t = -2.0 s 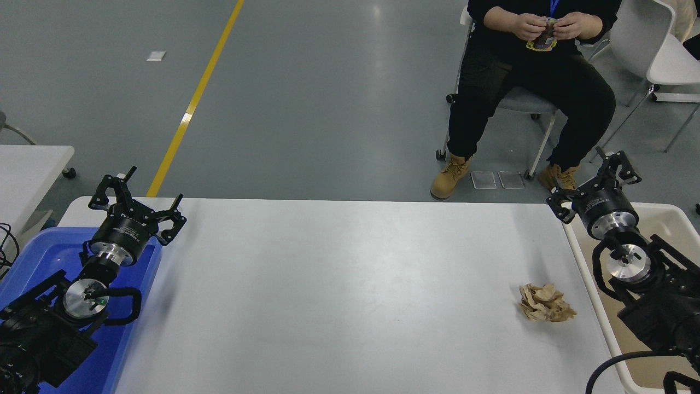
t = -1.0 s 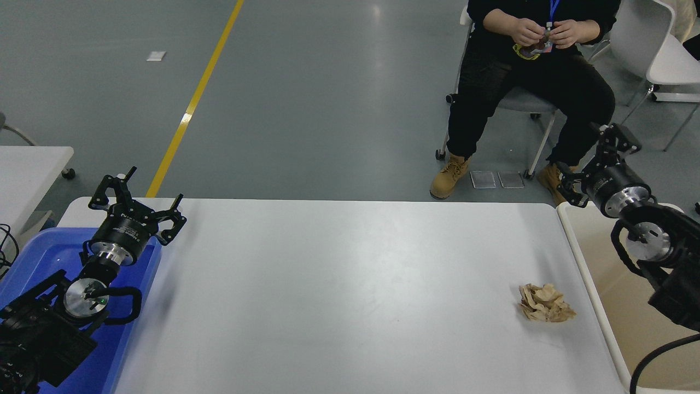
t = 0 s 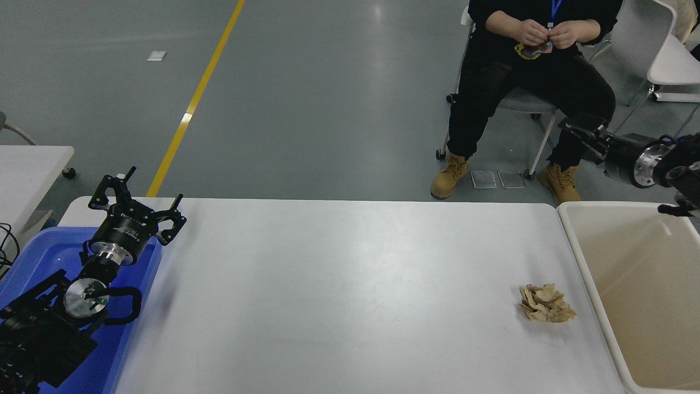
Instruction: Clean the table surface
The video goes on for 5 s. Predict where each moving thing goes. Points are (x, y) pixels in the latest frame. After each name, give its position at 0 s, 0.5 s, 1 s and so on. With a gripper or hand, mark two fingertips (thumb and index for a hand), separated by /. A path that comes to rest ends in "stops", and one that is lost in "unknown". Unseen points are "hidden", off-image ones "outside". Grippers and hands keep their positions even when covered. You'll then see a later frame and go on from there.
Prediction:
crumpled brown paper: (546, 303) (546, 303) (546, 303) (546, 303) (544, 302) (537, 300) (534, 296) (519, 261) (515, 197) (546, 140) (587, 134)
small snack packet: (532, 47) (533, 42) (535, 39) (538, 34) (542, 27) (546, 25) (550, 23) (545, 30) (540, 36) stops
left hand: (547, 31)/(548, 36) (547, 27)/(547, 32) (546, 23)/(546, 28) (544, 17)/(545, 22) (544, 12)/(545, 16) (546, 15)/(548, 19) (547, 16)/(549, 21) stops
right hand: (552, 30)/(549, 35) (554, 27)/(550, 32) (555, 25)/(551, 30) (558, 21)/(555, 26) (564, 16)/(560, 20) (564, 14)/(560, 18) (563, 13)/(557, 19) (557, 18)/(554, 22) stops
robot's right gripper: (560, 120)/(581, 148) (526, 210)/(561, 215) (544, 280)/(581, 274) (529, 302)/(563, 296) (522, 307)/(556, 302) (512, 303)/(540, 297) (520, 297)/(520, 297) (510, 276)/(510, 276) (493, 192)/(493, 192) (533, 122)/(533, 122) (597, 115)/(597, 115)

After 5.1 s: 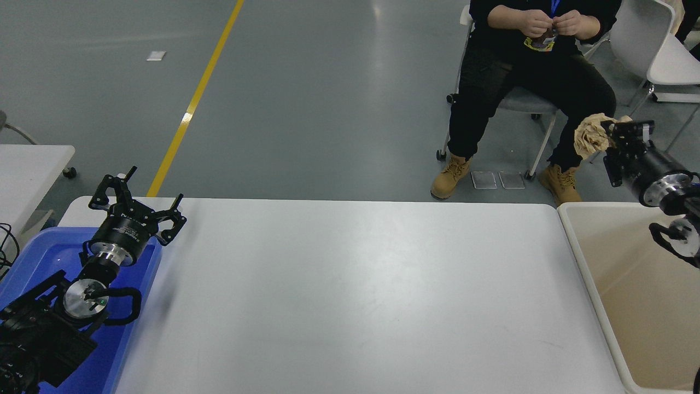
crumpled brown paper: (596, 135) (622, 156) (644, 179) (647, 230) (658, 266) (674, 291) (678, 287) hidden hidden hidden hidden
small snack packet: (541, 38) (536, 42) (536, 29) (539, 18) (538, 21) (534, 26) (535, 23) (528, 60) (527, 103) stops
left hand: (550, 19)/(552, 23) (549, 19)/(551, 23) (546, 6)/(548, 10) (545, 1)/(548, 5) (547, 2)/(550, 6) (549, 4)/(551, 9) (543, 3)/(545, 8) (550, 39)/(548, 47) (526, 83)/(523, 92) stops
right hand: (557, 20)/(553, 25) (555, 21)/(551, 26) (562, 11)/(558, 14) (566, 1)/(563, 6) (565, 4)/(561, 7) (557, 8)/(552, 12) (580, 16)/(568, 27) (549, 49)/(540, 59) (542, 89)/(536, 105) stops
robot's right gripper: (606, 122)/(606, 122) (637, 145)/(637, 145) (660, 166)/(660, 166) (657, 208)/(657, 208) (653, 251)/(653, 251) (665, 278)/(666, 278) (653, 264)/(697, 287) (650, 261)/(693, 285) (677, 199)/(696, 235) outside/(696, 169) outside/(660, 103)

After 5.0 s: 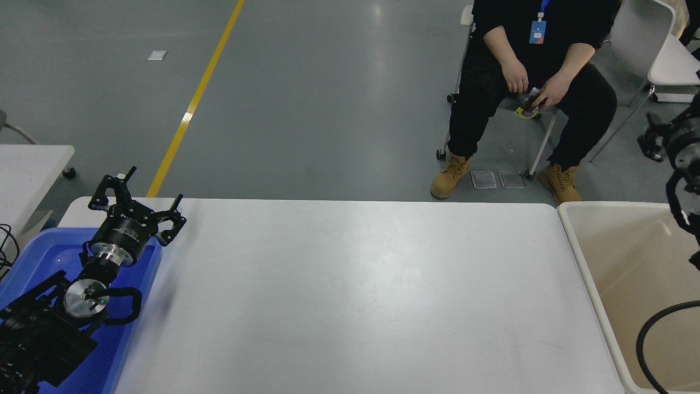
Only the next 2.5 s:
robot's right gripper: outside/(660, 102) (671, 69)/(616, 100) (625, 128)/(578, 153) (606, 165)/(562, 188) (612, 154)/(565, 175) (592, 139)/(554, 166)

